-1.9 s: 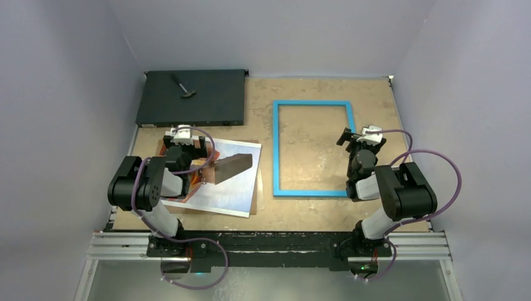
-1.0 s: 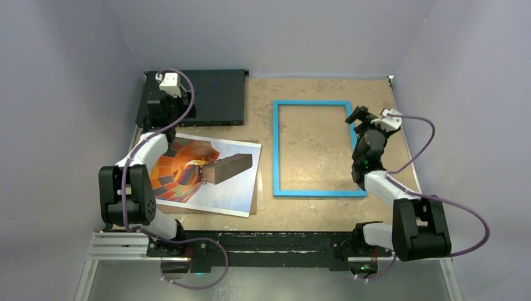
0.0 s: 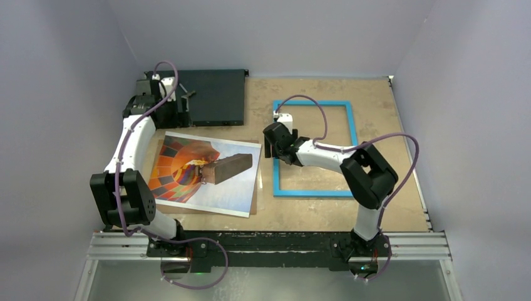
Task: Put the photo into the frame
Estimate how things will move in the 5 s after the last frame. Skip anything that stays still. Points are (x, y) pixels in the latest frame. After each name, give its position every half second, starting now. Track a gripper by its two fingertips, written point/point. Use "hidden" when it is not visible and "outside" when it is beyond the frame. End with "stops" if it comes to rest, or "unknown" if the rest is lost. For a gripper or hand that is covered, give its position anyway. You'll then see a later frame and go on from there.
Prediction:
blue and wood picture frame: (315, 146) (314, 145) (298, 129) (286, 120) (291, 117) (306, 114) (318, 112) (297, 115) (294, 118) (301, 122) (311, 124)
robot's left gripper: (170, 125)/(191, 123) (168, 123)/(189, 123) (170, 125)/(192, 124) (176, 124)/(197, 122) (204, 123)/(224, 124) (249, 96)/(269, 101) (262, 97)/(282, 103) (226, 108)/(246, 109) (238, 124)/(257, 130) (264, 136)/(281, 144) (268, 141)/(283, 149)
robot's right gripper: (271, 150)/(288, 149) (275, 151)/(278, 151) (261, 127)/(265, 127) (257, 109)/(260, 110) (271, 95)/(272, 98) (300, 88)/(301, 91) (326, 86)/(326, 89) (294, 88)/(293, 91) (298, 93)/(298, 96) (321, 96)/(319, 104) (331, 99)/(334, 110)

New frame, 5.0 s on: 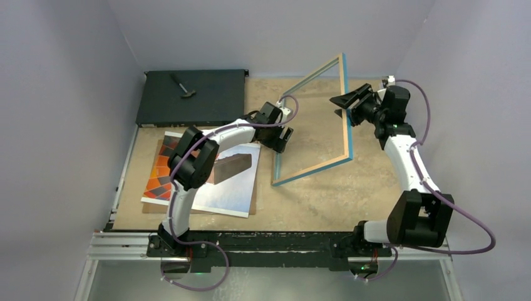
blue and wood picture frame: (313, 124) (310, 132) (310, 140) (309, 144) (309, 144) (309, 144) (316, 145) (323, 143) stops
robot's left gripper: (268, 141)/(283, 150) (267, 143)/(278, 149) (267, 148)/(279, 154) (265, 156)/(277, 163) (228, 95)/(245, 101) (138, 134)/(155, 137) (124, 159)/(148, 164) (124, 160)/(138, 163) (127, 160)/(144, 163) (134, 172)/(145, 174) (142, 172)/(146, 173)
robot's right gripper: (332, 99)/(336, 110) (334, 129)/(343, 139) (334, 138)/(348, 150) (343, 134)/(360, 148) (279, 112)/(299, 116) (242, 139)/(263, 139) (248, 150)/(269, 150) (253, 145)/(272, 151) (236, 131)/(257, 133) (243, 175)/(265, 175) (238, 178)/(259, 180)

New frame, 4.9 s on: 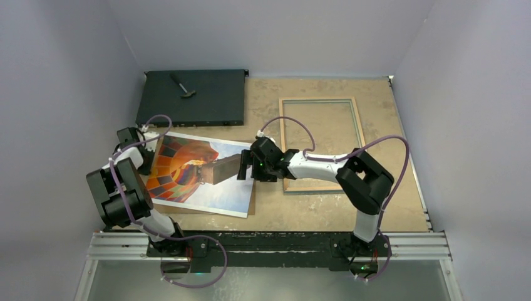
hot-air balloon photo: (202, 172) (199, 173) (199, 173) (199, 173) (194, 173) (191, 173) (189, 172) (187, 171) (185, 170) (187, 168) (200, 168)
brown backing board: (202, 175) (199, 176) (199, 176) (199, 176) (193, 176) (190, 176) (188, 176) (188, 176) (188, 176) (188, 176) (204, 179)
clear plastic sheet: (207, 174) (204, 175) (204, 175) (204, 175) (198, 175) (195, 174) (193, 173) (192, 171) (193, 169) (201, 165) (221, 153)
robot's left gripper: (142, 172)/(146, 173) (144, 172)/(146, 173) (144, 171)/(145, 171) (144, 171)/(145, 171) (143, 168)/(144, 168) (142, 165)/(143, 165) (142, 163)/(142, 164) (141, 163)/(142, 163) (141, 161)/(141, 162) (141, 161)/(142, 161) (148, 163)/(154, 164)
robot's right gripper: (239, 178)/(260, 179) (237, 178)/(256, 183) (237, 167)/(255, 172) (240, 177)/(261, 180) (230, 175)/(249, 181) (230, 168)/(246, 177) (229, 164)/(240, 174) (225, 166)/(231, 175) (229, 171)/(230, 172) (246, 160)/(246, 160) (275, 126)/(275, 126)

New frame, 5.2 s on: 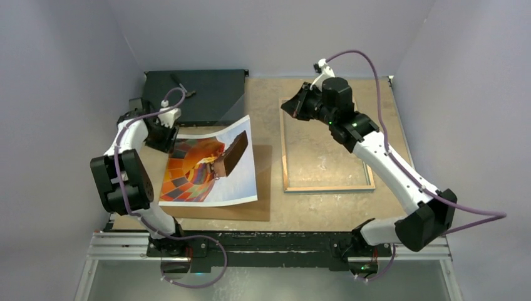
clear plastic sheet: (235, 146) (247, 134) (256, 115) (243, 120) (239, 124) (238, 131) (241, 131) (242, 131) stops
robot's left gripper: (163, 149)/(173, 152) (170, 130)/(186, 138) (199, 98)/(211, 115) (209, 110)/(214, 132) (215, 124)/(215, 127) (216, 127)/(216, 128) (216, 127)/(216, 128) (216, 126)/(216, 127) (216, 125)/(217, 125) stops
robot's right gripper: (283, 105)/(283, 105) (290, 88)/(290, 88) (290, 73)/(290, 73) (274, 98)/(274, 98) (270, 99)/(270, 99) (266, 114)/(274, 98) (304, 105)/(321, 97) (309, 126)/(320, 117) (289, 140)/(295, 129) (278, 144)/(281, 141) (276, 140)/(277, 136)

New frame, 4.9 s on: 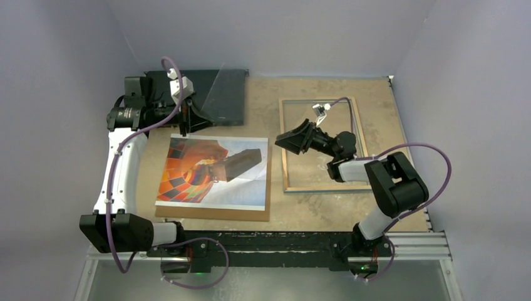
blue and wood picture frame: (324, 143) (324, 143) (324, 143) (324, 143) (324, 143) (324, 143) (323, 143) (317, 145) (306, 148) stops
hot-air balloon photo: (215, 170) (215, 170) (215, 171) (213, 172) (212, 172) (212, 172) (212, 172) (208, 174) (200, 176) stops
brown backing board: (215, 180) (215, 180) (215, 180) (215, 180) (215, 180) (215, 180) (215, 180) (211, 182) (205, 184) stops
clear plastic sheet: (242, 127) (245, 122) (252, 119) (278, 124) (300, 126) (320, 126) (330, 123) (323, 125) (313, 129) (300, 123) (291, 131)
robot's left gripper: (217, 121)/(217, 122) (216, 115)/(216, 115) (197, 106)/(213, 116) (212, 125)/(228, 138) (245, 144)/(258, 160) (268, 141)/(282, 155) (275, 145)/(288, 156) (268, 149)/(277, 157) (257, 148)/(269, 159) (246, 102)/(264, 114) (213, 104)/(235, 115)
robot's right gripper: (276, 141)/(277, 136) (279, 134)/(279, 133) (294, 86)/(294, 86) (320, 105)/(320, 105) (332, 98)/(332, 98) (348, 92)/(348, 92) (370, 75)/(370, 75) (359, 87)/(359, 87) (350, 88)/(350, 88) (324, 70)/(324, 70) (303, 95)/(303, 95)

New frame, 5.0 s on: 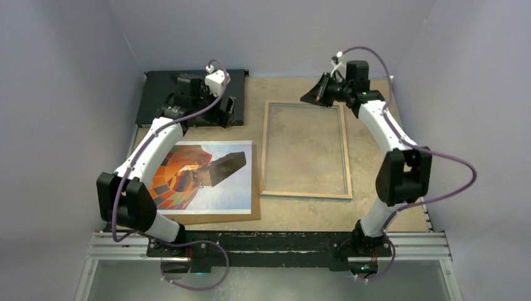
clear plastic sheet: (290, 131) (297, 138) (300, 141) (302, 143) (304, 145) (304, 144) (303, 143) (304, 144) stops
robot's left gripper: (213, 107)/(234, 118) (216, 127)/(234, 138) (231, 131)/(245, 144) (234, 137)/(246, 147) (234, 137)/(245, 146) (235, 137)/(246, 146) (247, 148)/(256, 157) (251, 146)/(260, 156) (254, 152)/(261, 159) stops
robot's right gripper: (302, 99)/(302, 99) (318, 109)/(318, 109) (322, 114)/(322, 114) (324, 119)/(324, 119) (328, 121)/(328, 121) (327, 120)/(327, 120) (326, 120)/(326, 120) (329, 120)/(329, 120) (328, 122)/(328, 122) (323, 124)/(331, 130) (322, 127)/(331, 133)

